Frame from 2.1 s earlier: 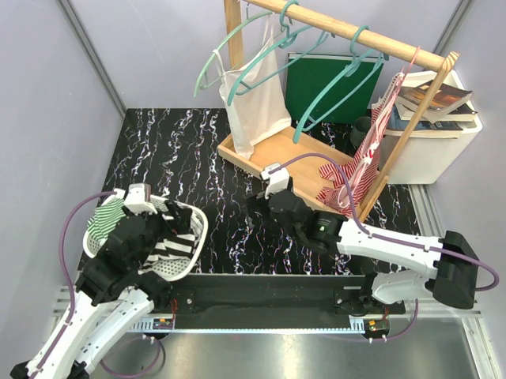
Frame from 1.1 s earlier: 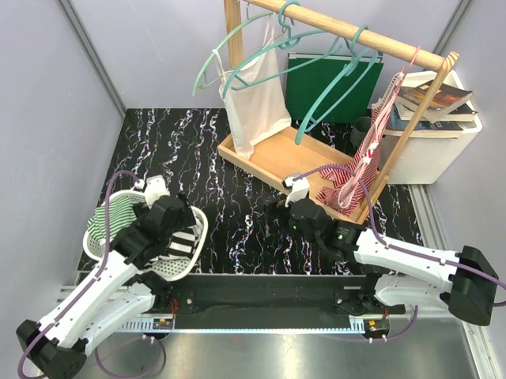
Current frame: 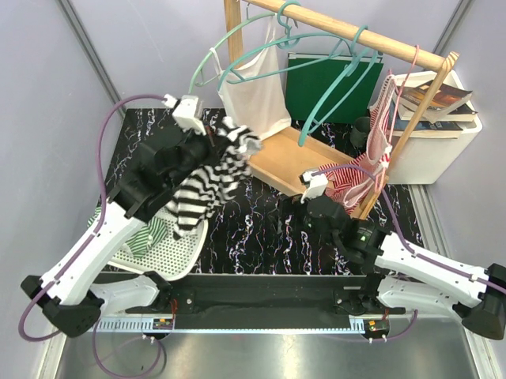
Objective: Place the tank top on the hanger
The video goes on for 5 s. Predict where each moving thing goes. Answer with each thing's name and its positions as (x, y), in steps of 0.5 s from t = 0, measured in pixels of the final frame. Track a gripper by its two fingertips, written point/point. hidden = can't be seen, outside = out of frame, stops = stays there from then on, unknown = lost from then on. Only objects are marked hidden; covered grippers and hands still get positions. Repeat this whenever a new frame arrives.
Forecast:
black and white striped tank top: (209, 177) (241, 215) (241, 223) (242, 223) (244, 223) (247, 222) stops
robot's left gripper: (229, 138)/(229, 138) (223, 178)/(227, 179) (208, 191)/(234, 193) (218, 207)/(243, 209) (241, 205)/(263, 207) (233, 185)/(256, 190) (202, 193)/(229, 197) (199, 199)/(226, 202) stops
robot's right gripper: (270, 214)/(296, 206) (279, 218)/(305, 213) (273, 232)/(297, 228) (259, 241)/(272, 238) (250, 250)/(253, 249) (237, 252)/(253, 242) (222, 173)/(247, 161) (277, 88)/(310, 87) (316, 82)/(345, 86) (319, 93)/(340, 95) (338, 98)/(348, 99)

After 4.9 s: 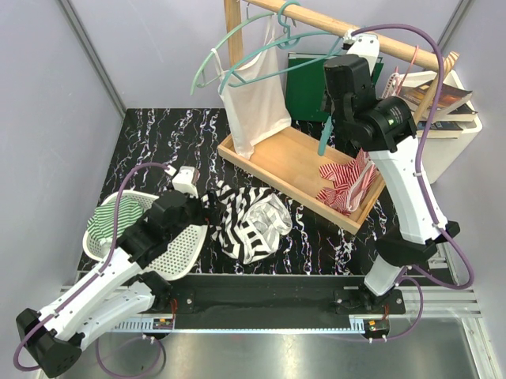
black and white striped tank top: (250, 223) (250, 223) (250, 223) (250, 223) (250, 223) (250, 223) (250, 223) (251, 224) (251, 222) (247, 209) (246, 205)
teal plastic hanger: (342, 87) (348, 85) (353, 78) (355, 76) (370, 95) (355, 118) (339, 143) (328, 160) (318, 173) (312, 187) (310, 194)
robot's left gripper: (198, 202)/(225, 205) (199, 204)/(225, 207) (197, 203)/(224, 206) (196, 203)/(223, 205) (196, 207)/(223, 210) (205, 212)/(230, 216) (218, 216)/(242, 221) (225, 226)/(241, 228) (232, 224)/(232, 224) (226, 186)/(230, 186) (218, 189)/(239, 192)
robot's right gripper: (333, 95)/(350, 97) (343, 99)/(346, 99) (352, 88)/(355, 89) (355, 84)/(358, 83) (370, 105)/(373, 105) (360, 130)/(362, 129) (338, 155)/(340, 155) (328, 173)/(331, 173) (321, 184)/(323, 184) (315, 200)/(317, 199) (314, 204)/(316, 203)

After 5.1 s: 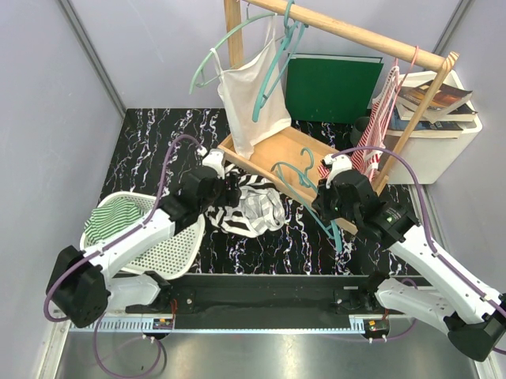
teal plastic hanger: (310, 194) (310, 194) (310, 194) (304, 203) (287, 219) (283, 223) (274, 219) (268, 220) (263, 221) (255, 223) (249, 231)
robot's left gripper: (219, 189)/(240, 192) (222, 205)/(241, 207) (230, 203)/(236, 204) (228, 192)/(229, 192) (213, 206)/(213, 206) (207, 205)/(207, 205) (215, 203)/(215, 203) (221, 201)/(221, 201) (234, 194)/(234, 195) (214, 197)/(234, 209) (212, 204)/(230, 222)
robot's right gripper: (314, 204)/(316, 203) (316, 204)/(318, 203) (316, 204)/(318, 203) (310, 209)/(312, 208) (296, 225)/(298, 224) (296, 231)/(297, 229) (287, 225)/(288, 224) (275, 227)/(276, 226) (267, 228)/(269, 226) (266, 229)/(267, 228) (267, 240)/(268, 238)

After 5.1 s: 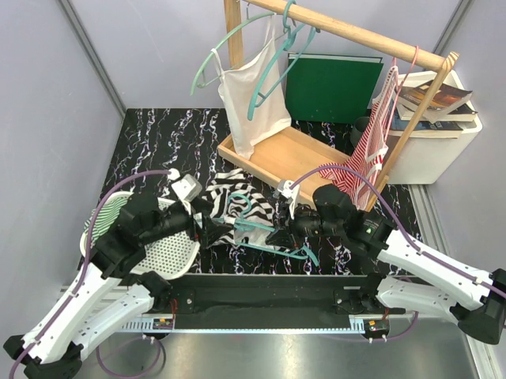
black and white striped tank top: (239, 212) (240, 215) (242, 221) (241, 226) (240, 228) (238, 228) (235, 227) (233, 227) (233, 226) (234, 224) (236, 219)
teal plastic hanger: (248, 232) (247, 237) (249, 243) (250, 247) (237, 235) (230, 229) (223, 223) (219, 220) (219, 219) (221, 218) (225, 215)
robot's left gripper: (215, 206)/(231, 226) (232, 221)/(238, 242) (237, 234)/(238, 242) (238, 242)/(238, 244) (233, 229)/(234, 231) (220, 215)/(221, 216) (214, 212)/(216, 214) stops
robot's right gripper: (267, 240)/(267, 239) (267, 244)/(267, 242) (270, 249)/(270, 247) (271, 249)/(272, 247) (269, 233)/(284, 210) (273, 219)/(290, 205) (263, 257)/(278, 245) (257, 265)/(269, 256) (266, 265)/(268, 264) (284, 230)/(284, 230) (289, 197)/(289, 197)

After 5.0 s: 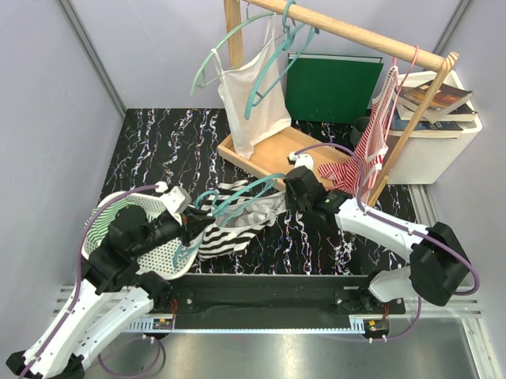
black and white striped tank top: (236, 219) (238, 219) (239, 219) (237, 220) (233, 220) (231, 222) (233, 223) (237, 227) stops
teal plastic hanger: (225, 215) (225, 216) (225, 217) (223, 217) (220, 219) (222, 219) (230, 226) (241, 243) (243, 245) (246, 243) (252, 231)
robot's left gripper: (213, 215)/(215, 217) (213, 216)/(215, 218) (215, 217)/(216, 219) (215, 216)/(217, 218) (218, 219)/(220, 221) (216, 216)/(217, 218) (219, 221)/(220, 223) (227, 240)/(228, 243) (228, 242)/(228, 245) (228, 243)/(228, 246) (216, 212)/(230, 239)
robot's right gripper: (289, 197)/(289, 197) (303, 186)/(303, 186) (297, 182)/(297, 182) (277, 191)/(277, 191) (255, 186)/(255, 186) (249, 220)/(259, 213) (264, 230)/(281, 206) (259, 242)/(265, 215) (261, 253)/(262, 235) (259, 244)/(260, 241) (265, 236)/(266, 234)

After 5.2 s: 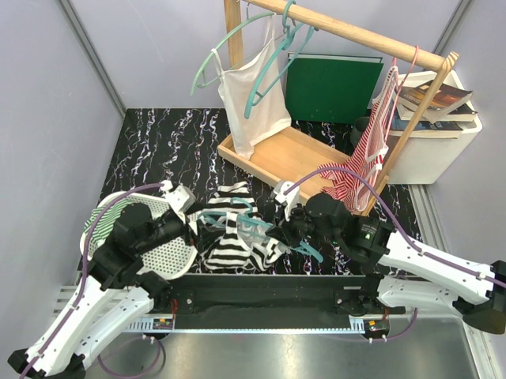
black and white striped tank top: (241, 230) (259, 213) (281, 186) (300, 161) (316, 136) (322, 134) (331, 135) (335, 137) (337, 141) stops
teal plastic hanger: (255, 227) (288, 197) (312, 169) (329, 138) (345, 101) (353, 89) (367, 80) (372, 86) (373, 94) stops
robot's left gripper: (207, 205)/(226, 228) (188, 196)/(213, 212) stops
robot's right gripper: (267, 231)/(269, 228) (292, 203)/(294, 201) (321, 177)/(324, 177) (327, 141)/(331, 141) (349, 97)/(353, 98) (351, 87)/(355, 88) (366, 77)/(370, 78) (371, 90)/(375, 91) (368, 95)/(374, 97) (359, 101)/(393, 112) (366, 111)/(400, 116)

